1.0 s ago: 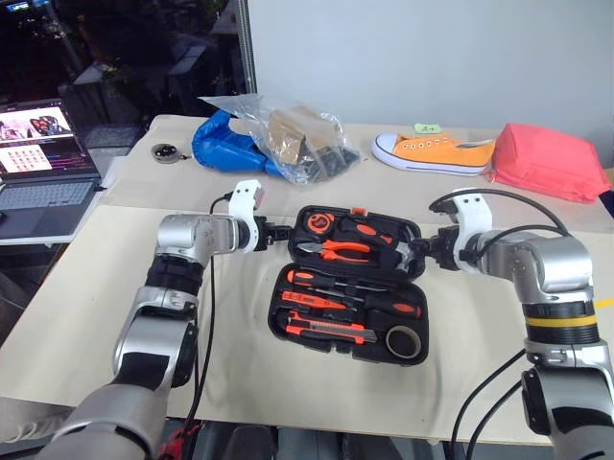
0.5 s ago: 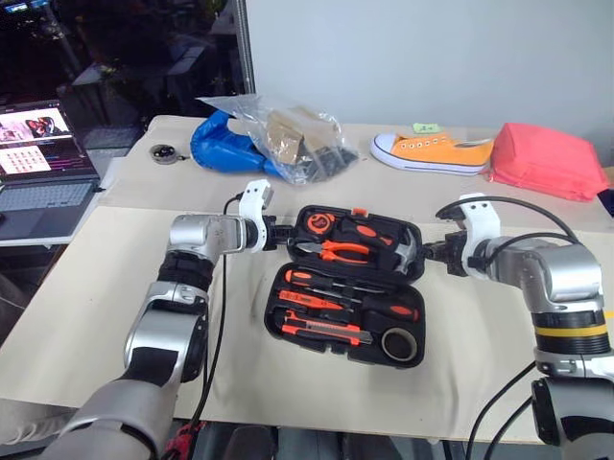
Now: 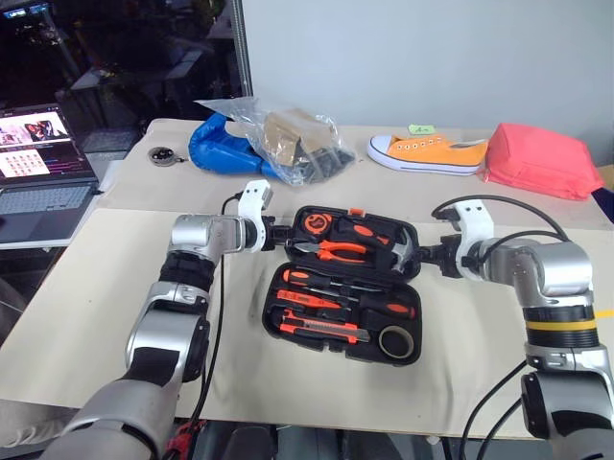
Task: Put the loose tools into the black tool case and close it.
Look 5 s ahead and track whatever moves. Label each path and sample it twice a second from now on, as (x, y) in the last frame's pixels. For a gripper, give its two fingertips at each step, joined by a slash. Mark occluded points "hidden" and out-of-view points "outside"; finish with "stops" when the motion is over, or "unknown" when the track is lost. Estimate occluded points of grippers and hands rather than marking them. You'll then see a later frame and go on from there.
black tool case: (345, 285) (342, 281) (330, 279) (317, 289) (311, 277) (304, 255) (295, 243) (294, 241) (294, 241) (291, 240) (286, 239)
left gripper: (316, 231)/(315, 239) (311, 230)/(310, 238) (269, 238)/(274, 250) (222, 254)/(234, 273) (224, 272)/(233, 297) (245, 301)/(250, 333) (261, 276)/(270, 301) (263, 274)/(272, 298) (265, 269)/(272, 290) (265, 266)/(272, 287) (264, 264)/(271, 286)
right gripper: (398, 250)/(398, 256) (394, 244)/(394, 250) (411, 262)/(407, 274) (436, 294)/(426, 315) (412, 293)/(405, 308) (356, 272)/(352, 279) (341, 267)/(319, 288) (329, 268)/(308, 288) (325, 262)/(309, 279) (320, 258)/(306, 274) (313, 254)/(299, 269)

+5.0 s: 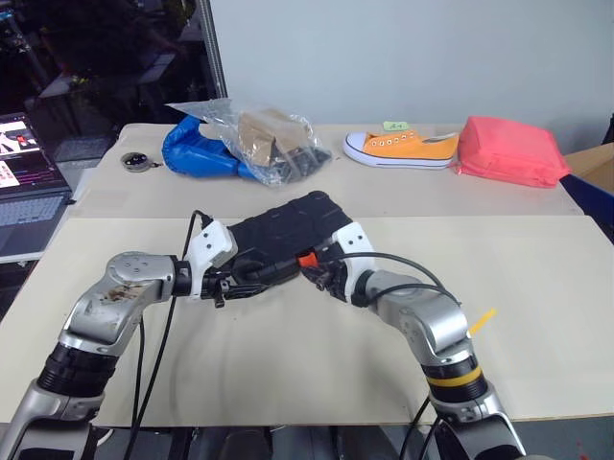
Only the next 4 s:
left gripper: (264, 264)/(271, 286) (265, 264)/(272, 286) (265, 263)/(271, 284) (264, 261)/(271, 283) (264, 261)/(271, 282) (263, 260)/(271, 281) (256, 263)/(266, 285) (237, 270)/(253, 296) (219, 277)/(240, 307)
right gripper: (313, 254)/(299, 269) (326, 259)/(316, 267) (314, 263)/(307, 270) (312, 261)/(306, 268) (310, 255)/(304, 261) (306, 246)/(301, 251) (319, 248)/(312, 258) (355, 260)/(343, 283) (391, 273)/(374, 309)

